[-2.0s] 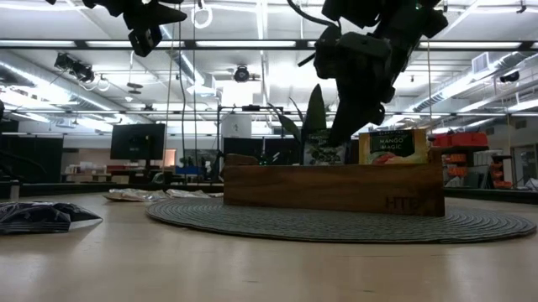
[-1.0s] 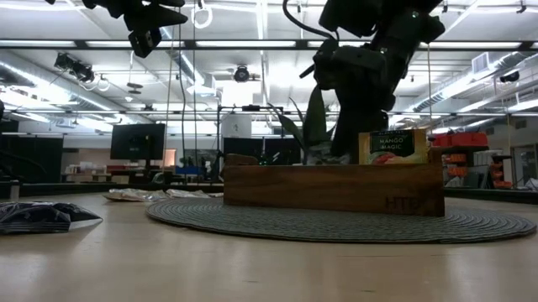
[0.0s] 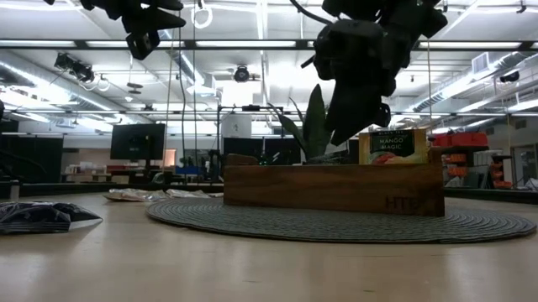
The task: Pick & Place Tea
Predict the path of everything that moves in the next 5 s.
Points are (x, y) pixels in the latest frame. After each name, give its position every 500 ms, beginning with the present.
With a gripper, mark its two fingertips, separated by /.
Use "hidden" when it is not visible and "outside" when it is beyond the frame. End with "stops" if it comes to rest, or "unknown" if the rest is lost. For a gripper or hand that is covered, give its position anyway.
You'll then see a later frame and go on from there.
dark tea packet: (42, 217) (42, 217) (42, 217) (42, 217) (46, 216) (52, 212) (75, 188) (131, 135) (187, 48) hidden hidden
robot's left gripper: (184, 25)/(181, 10) (140, 50)/(131, 34) (63, 129)/(29, 88) (28, 211)/outside (41, 222)/(9, 213) (60, 218)/(59, 218) (76, 191)/(75, 191) (107, 106)/(107, 106) (159, 27)/(159, 27) outside outside
robot's right gripper: (327, 130)/(334, 143) (297, 83)/(304, 104) (295, 70)/(301, 91) (302, 54)/(305, 76) (298, 63)/(304, 82) (296, 65)/(305, 85) (279, 30)/(287, 56) (278, 14)/(286, 44) outside/(274, 20) outside/(272, 14) outside

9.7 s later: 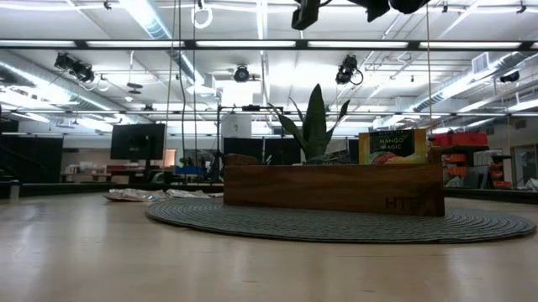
dark tea packet: hidden hidden (210, 23) (195, 38) (191, 38) (191, 39) (192, 48) (232, 49) (281, 48) (319, 71) (330, 113)
robot's left gripper: outside outside (197, 21)/(197, 21) (183, 38)/(183, 37) (184, 37)/(184, 36) (182, 35)/(182, 35) (191, 43)/(191, 41) (193, 58)/(183, 28) (201, 32)/(192, 5) (196, 17)/outside (196, 23)/outside
robot's right gripper: outside outside outside outside/(231, 17) outside/(217, 34) (204, 12)/(214, 42) (209, 20)/(209, 21) (241, 18)/(241, 18) (280, 4)/(280, 4) (344, 55)/(344, 55) (347, 97)/(347, 97)

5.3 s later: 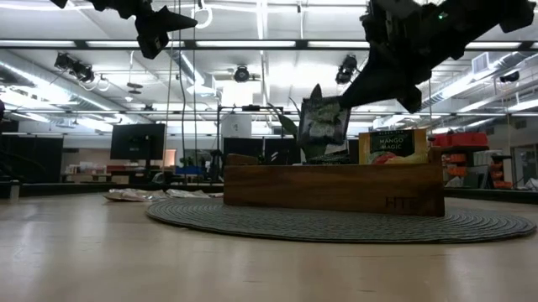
dark tea packet: (324, 121) (326, 150) (329, 156) (332, 162) (328, 165) stops
robot's left gripper: (196, 25)/outside (196, 33)/(193, 9) (197, 36)/(195, 12) (197, 36)/(195, 12) (194, 43)/(192, 20) (201, 62)/(206, 44) (219, 110)/(229, 96) (236, 152)/(246, 138) (246, 168)/(258, 158) (240, 174)/(250, 165) (235, 180)/(245, 173)
robot's right gripper: (341, 104)/(341, 104) (341, 134)/(341, 134) (343, 137)/(344, 137) (340, 130)/(346, 138) (337, 123)/(342, 132) (333, 90)/(340, 104) (336, 66)/(343, 83) (343, 67)/(350, 84) (349, 73)/(356, 89) (350, 74)/(357, 91) (351, 77)/(357, 93)

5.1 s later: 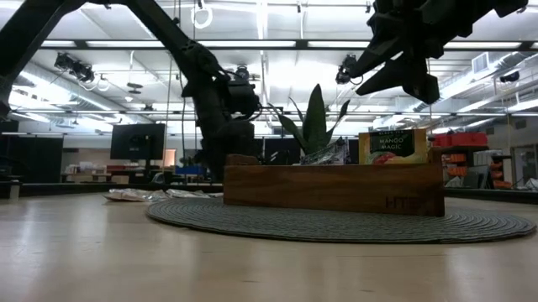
robot's left gripper: (227, 183)/(234, 178) (243, 168)/(250, 165) (251, 155)/(263, 147) (257, 167)/(269, 158) (249, 161)/(261, 151) (272, 102)/(280, 92) (251, 60)/(258, 46) (206, 51)/(211, 36) (182, 19)/(183, 2) (177, 17)/outside (177, 17)/(177, 1)
robot's right gripper: (350, 78)/(357, 93) (347, 78)/(355, 93) (346, 80)/(353, 94) (348, 84)/(356, 97) (337, 75)/(345, 89) (329, 81)/(337, 96) (323, 107)/(333, 120) (303, 142)/(313, 155) (280, 162)/(291, 172) (288, 167)/(300, 174) (275, 157)/(285, 166)

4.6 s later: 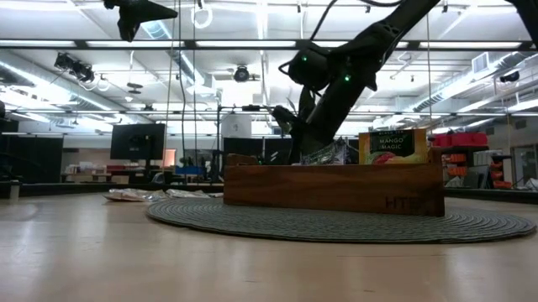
robot's left gripper: (177, 16)/outside (177, 17)/(177, 1) (175, 21)/(175, 5) (174, 25)/(174, 9) (173, 28)/(173, 13) (172, 30)/(172, 14) stops
robot's right gripper: (288, 167)/(300, 174) (272, 160)/(283, 169) (274, 171)/(275, 172) (286, 177)/(286, 177) (284, 174)/(284, 174) (275, 183)/(275, 183) (287, 197)/(287, 197) (315, 197)/(315, 197) (345, 198)/(345, 198) (375, 194)/(375, 194) (351, 175)/(351, 175)

